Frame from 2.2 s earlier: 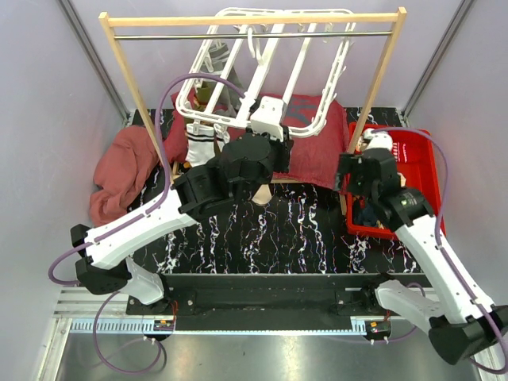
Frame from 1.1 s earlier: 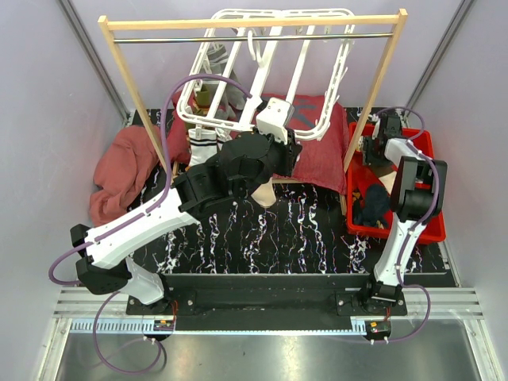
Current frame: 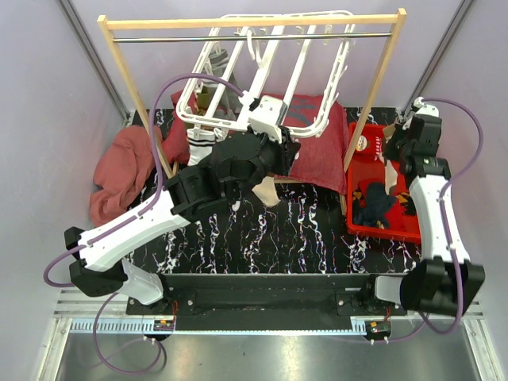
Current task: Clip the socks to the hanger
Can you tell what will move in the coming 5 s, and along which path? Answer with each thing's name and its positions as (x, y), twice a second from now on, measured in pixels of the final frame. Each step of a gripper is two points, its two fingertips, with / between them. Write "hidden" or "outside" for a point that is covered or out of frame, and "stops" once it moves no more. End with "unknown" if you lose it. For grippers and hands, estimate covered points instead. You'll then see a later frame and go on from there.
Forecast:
beige and brown striped sock: (390, 160) (345, 181) (315, 185) (302, 185) (295, 192) (289, 194) (292, 191) (296, 189) (307, 163) (317, 160) (312, 154)
left gripper: (291, 141)/(299, 145) (291, 138)/(300, 142) (295, 138)/(304, 142) (296, 139)/(305, 143) (298, 140)/(307, 144) (299, 141)/(308, 145) (301, 140)/(310, 146) (299, 133)/(314, 149) (274, 119)/(292, 137) (267, 123)/(282, 140) (249, 124)/(265, 141)
right gripper: (387, 154)/(390, 157) (348, 165)/(351, 169) (314, 175)/(316, 179) (302, 175)/(304, 178) (296, 176)/(298, 179) (295, 174)/(296, 177) (297, 172)/(299, 175) (300, 168)/(301, 175) (323, 149)/(310, 159) (341, 123)/(349, 148) (343, 106)/(337, 117)

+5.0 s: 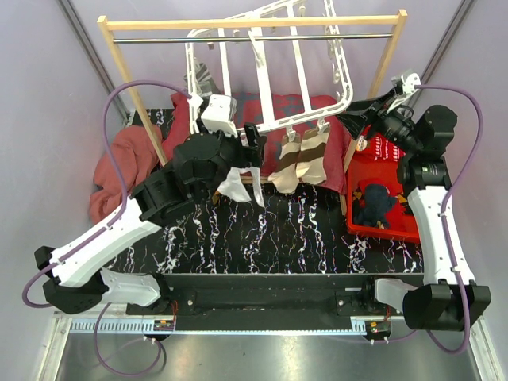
white clip hanger: (268, 64) (268, 66) (262, 78) (262, 73) (268, 76) (275, 83) (267, 78) (267, 74) (283, 72) (298, 74) (302, 75)
beige and brown striped sock: (313, 154) (305, 167) (293, 177) (271, 190) (274, 193) (243, 206) (247, 188) (245, 194) (244, 187) (249, 184) (241, 184)
left gripper: (249, 124)/(265, 141) (253, 127)/(272, 145) (257, 132)/(288, 152) (268, 145)/(294, 165) (274, 159)/(295, 178) (247, 159)/(274, 176) (236, 152)/(263, 167) (240, 152)/(261, 163) (244, 153)/(260, 160) (247, 149)/(264, 156) (250, 149)/(266, 154)
right gripper: (343, 106)/(337, 117) (341, 110)/(336, 120) (310, 135)/(305, 142) (294, 152)/(291, 157) (285, 164)/(282, 169) (269, 170)/(267, 176) (261, 168)/(260, 175) (259, 166)/(258, 173) (264, 169)/(264, 181) (287, 184)/(296, 208) (349, 188)/(362, 199)

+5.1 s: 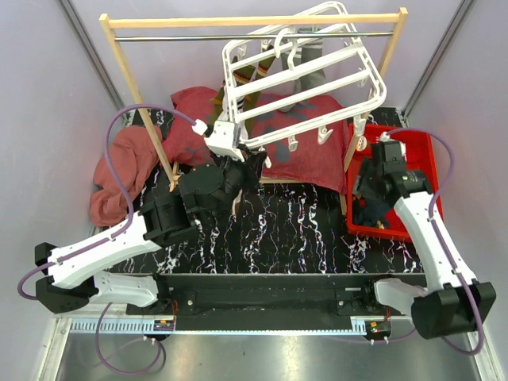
beige and brown striped sock: (240, 184) (253, 187) (241, 187) (241, 188) stops
right gripper: (356, 189)/(369, 198) (367, 191)/(381, 202) (367, 195)/(377, 200) (369, 188)/(376, 193) (371, 180)/(377, 184) (373, 172)/(377, 176) (371, 175)/(376, 179) (368, 181)/(374, 185) stops

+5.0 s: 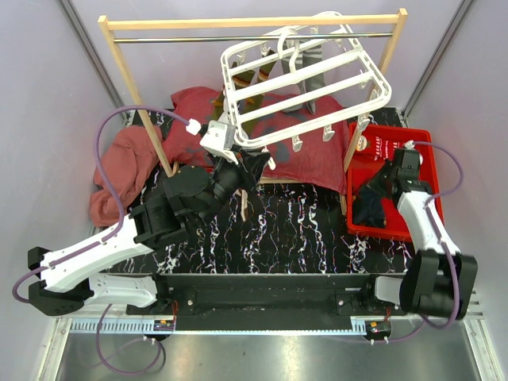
white clip hanger: (305, 79) (306, 79) (310, 79) (314, 80) stops
beige and brown striped sock: (245, 188) (248, 188) (251, 186) (255, 186) (254, 186) (256, 186) (258, 186) (260, 187) (261, 187) (257, 186) (252, 181)
navy patterned sock: (369, 202) (354, 182) (331, 180) (302, 189) (290, 189) (287, 183) (286, 180) (287, 180) (287, 179) (279, 181) (269, 180)
left gripper: (253, 150)/(270, 156) (256, 148)/(272, 154) (260, 146)/(276, 152) (267, 147)/(282, 152) (270, 147)/(285, 152) (272, 147)/(286, 152) (272, 147)/(287, 152) (274, 148)/(288, 153) (276, 151)/(292, 155) (271, 151)/(294, 155) (265, 145)/(287, 146)
right gripper: (367, 183)/(371, 187) (363, 163)/(365, 167) (337, 161)/(339, 164) (305, 169)/(306, 172) (292, 168)/(293, 171) (292, 163)/(294, 166) (292, 159)/(294, 162) (292, 156)/(293, 159) (292, 154)/(294, 157) (296, 155)/(294, 160) (303, 162)/(296, 169)

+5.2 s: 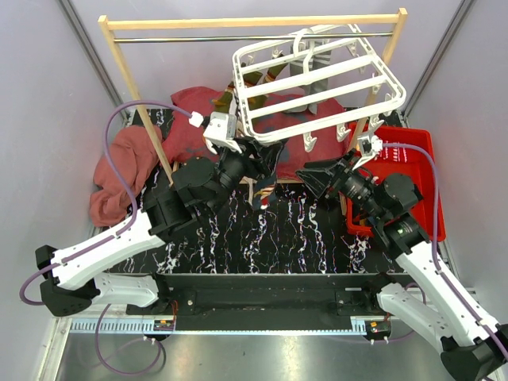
white clip hanger: (317, 81) (317, 80) (315, 79) (305, 79) (296, 79) (290, 77) (287, 76) (288, 78) (289, 79) stops
beige and brown striped sock: (251, 179) (250, 179) (250, 179) hidden hidden hidden hidden (222, 178) (222, 177) (227, 179) (228, 180)
navy patterned sock: (266, 180) (264, 181) (259, 182) (248, 184) (239, 184) (235, 179) stops
left gripper: (264, 143)/(285, 143) (259, 142)/(281, 143) (252, 140)/(275, 144) (239, 136)/(266, 147) (229, 133)/(258, 149) (231, 138)/(256, 152) (237, 143)/(253, 151) (237, 141)/(252, 149) (238, 140)/(254, 147) stops
right gripper: (306, 164)/(297, 172) (302, 150)/(294, 157) (296, 141)/(288, 148) (278, 148)/(270, 153) (263, 155)/(255, 159) (259, 157)/(253, 163) (257, 158)/(249, 165) (262, 163)/(249, 174) (264, 163)/(250, 177) (266, 152)/(254, 168) (269, 146)/(257, 158)

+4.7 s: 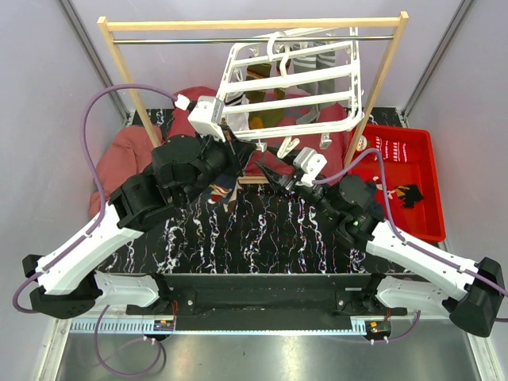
navy patterned sock: (227, 178) (238, 179) (240, 180) (233, 180) (235, 180) (237, 179) (238, 179) (238, 179) (246, 178) (244, 182) (244, 182)
left gripper: (240, 139)/(256, 146) (241, 139)/(257, 146) (238, 134)/(260, 147) (242, 139)/(265, 153) (251, 146)/(269, 156) (252, 144)/(265, 151) (251, 141)/(261, 146) (253, 141)/(263, 144) (260, 142)/(270, 146) (263, 143)/(274, 147) (264, 144)/(275, 148)
right gripper: (268, 148)/(256, 163) (270, 145)/(258, 155) (271, 148)/(258, 154) (271, 153)/(261, 159) (271, 156)/(263, 162) (266, 154)/(260, 160) (270, 161)/(262, 169) (302, 181)/(295, 202) (349, 196)/(348, 218) (363, 192)/(371, 206) (365, 188)/(373, 196)

